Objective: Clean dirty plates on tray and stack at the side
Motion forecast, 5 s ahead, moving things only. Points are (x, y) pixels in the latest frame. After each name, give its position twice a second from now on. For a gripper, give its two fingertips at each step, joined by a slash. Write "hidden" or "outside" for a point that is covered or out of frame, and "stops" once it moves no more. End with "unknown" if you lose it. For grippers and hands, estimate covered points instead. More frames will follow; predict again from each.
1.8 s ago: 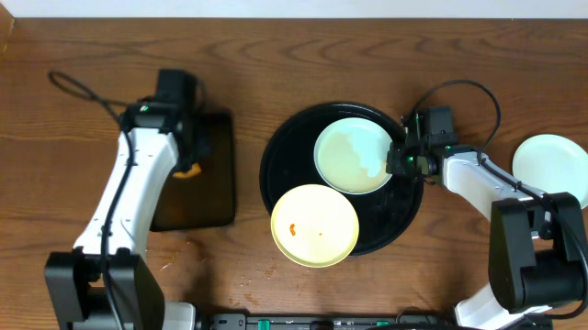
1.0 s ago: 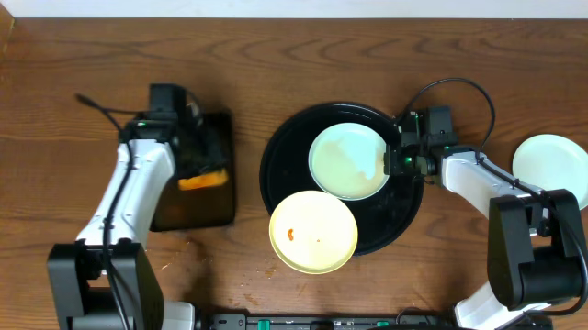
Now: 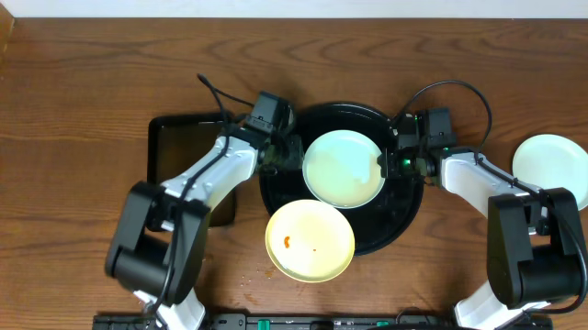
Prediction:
pale green plate: (344, 169) (344, 167) (344, 165) (342, 163) (340, 162) (287, 154) (234, 145) (181, 137) (225, 117) (270, 98) (403, 97)
yellow plate: (310, 241) (305, 253) (300, 264) (296, 269) stops
robot's left gripper: (287, 154)/(303, 154) (304, 164)/(306, 164) (305, 162)/(306, 162) (306, 162)/(307, 162) (294, 164)/(309, 163) (220, 138)/(242, 132) (164, 154)/(187, 143) (154, 156)/(179, 145) stops
robot's right gripper: (379, 161)/(379, 161) (377, 161)/(377, 161) (379, 170)/(385, 170) (368, 171)/(373, 170) (369, 168)/(369, 168) (351, 149)/(352, 149) (266, 126)/(266, 126) (223, 128)/(224, 128) (228, 125)/(228, 124) (271, 122)/(272, 122) (426, 104)/(426, 105)

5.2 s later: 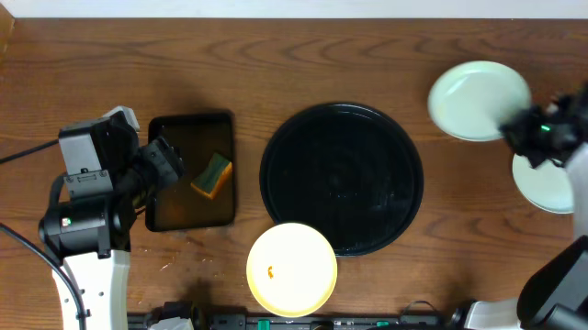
pale green plate: (480, 101) (571, 176) (561, 173) (552, 171) stops
yellow plate: (292, 270) (292, 270) (292, 270) (292, 270) (292, 270) (292, 270) (292, 270) (300, 256) (315, 207) (327, 178) (333, 176)
robot's left gripper: (153, 159)/(178, 148) (153, 159)/(178, 147) (153, 159)/(178, 147) (153, 159)/(178, 147) (153, 159)/(178, 147) (153, 159)/(178, 147) (153, 159)/(178, 148) (153, 160)/(179, 148) (153, 160)/(179, 148) (157, 168)/(182, 155) (186, 181)/(210, 173)
robot's right gripper: (494, 126)/(494, 126) outside (560, 164)/(566, 192) (411, 160)/(429, 166) (322, 228)/(336, 210) (320, 256)/(332, 232) (321, 256)/(328, 240) (320, 240)/(320, 240) (349, 187)/(349, 187) (368, 174)/(368, 174) (374, 176)/(374, 176)

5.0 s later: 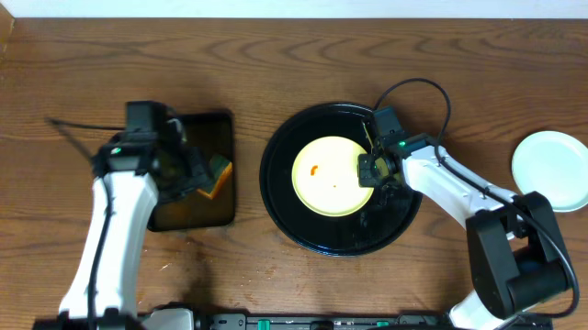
orange and green sponge: (212, 176) (212, 177) (211, 182) (210, 188) (210, 189) (208, 173) (268, 158) (321, 170) (328, 175) (323, 163) (297, 163)
robot's left gripper: (186, 181)/(210, 173) (194, 175)/(209, 172) (206, 187)/(208, 186) (189, 183)/(208, 179) (209, 190)/(213, 189) (206, 183)/(207, 183) (244, 148)/(246, 148) (328, 175)/(330, 174) (329, 180)/(331, 179) (295, 155)/(296, 155) (262, 134)/(264, 134)

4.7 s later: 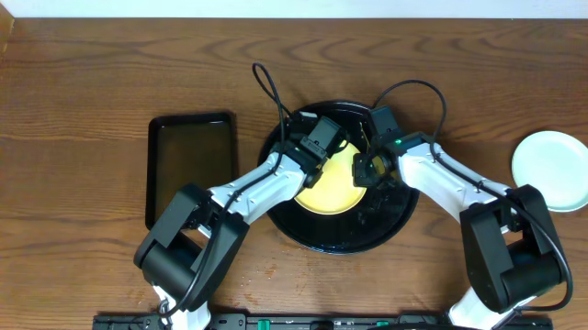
yellow plate: (326, 175) (326, 175) (326, 175) (326, 175) (326, 175) (327, 176) (333, 177) (334, 173) (324, 168) (288, 161) (209, 152)
orange and green sponge: (323, 158) (280, 167) (236, 175) (192, 184) (192, 184) hidden hidden hidden hidden (192, 184) (192, 184)
robot's left gripper: (288, 151)/(290, 151) (241, 138)/(243, 138) (185, 173)/(188, 172) (207, 167)/(226, 159) (281, 164)/(296, 163) (290, 174)/(291, 174) (297, 173)/(298, 173) (298, 172)/(299, 172) (290, 176)/(311, 174) (199, 154)/(226, 145) (155, 172)/(182, 156)
robot's right gripper: (367, 178)/(367, 178) (367, 178)/(367, 178) (367, 178)/(367, 178) (367, 178)/(367, 178) (367, 178)/(367, 178) (367, 178)/(367, 178) (368, 179)/(370, 179) (361, 173)/(361, 173) (354, 173)/(355, 173) (328, 150)/(329, 150) (237, 139)/(238, 138)

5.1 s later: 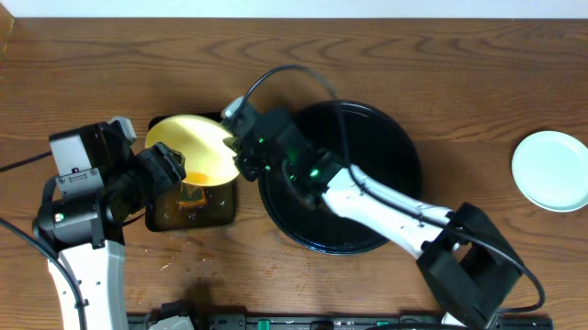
yellow plate: (194, 150) (194, 140) (199, 142) (289, 119) (424, 131) (550, 169) stops
robot's left gripper: (153, 172)/(181, 157) (148, 178)/(176, 161) (148, 178)/(176, 162) (157, 169)/(184, 155) (201, 161)/(230, 155) (213, 164)/(242, 158) (213, 162)/(242, 157) (204, 169)/(234, 163) (194, 178)/(226, 172) (169, 181)/(212, 173) (161, 182)/(206, 172)
robot's right gripper: (227, 139)/(229, 138) (228, 131)/(229, 129) (232, 132)/(233, 131) (328, 111)/(329, 111) (476, 125)/(477, 126) (578, 199)/(578, 201) (576, 160)/(580, 184) (472, 127)/(487, 137) (373, 166)/(397, 163) (362, 144)/(397, 132) (364, 144)/(408, 128)

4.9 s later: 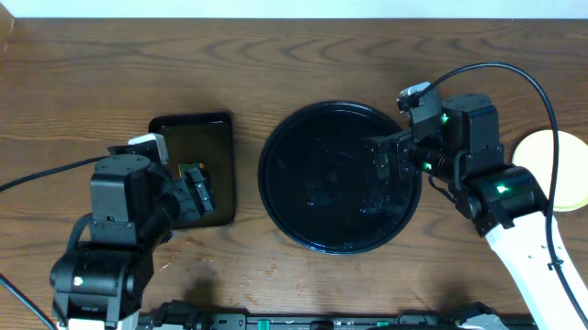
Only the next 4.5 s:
robot's left gripper: (161, 181)/(205, 173) (162, 181)/(206, 172) (161, 181)/(206, 172) (161, 181)/(206, 172) (161, 181)/(206, 172) (161, 181)/(206, 172) (158, 190)/(202, 180) (142, 193)/(183, 182) (157, 193)/(194, 184) (157, 193)/(194, 184)
robot's right gripper: (364, 142)/(408, 126) (367, 156)/(410, 140) (425, 178)/(484, 161) (407, 196)/(457, 181) (401, 199)/(449, 183) stops

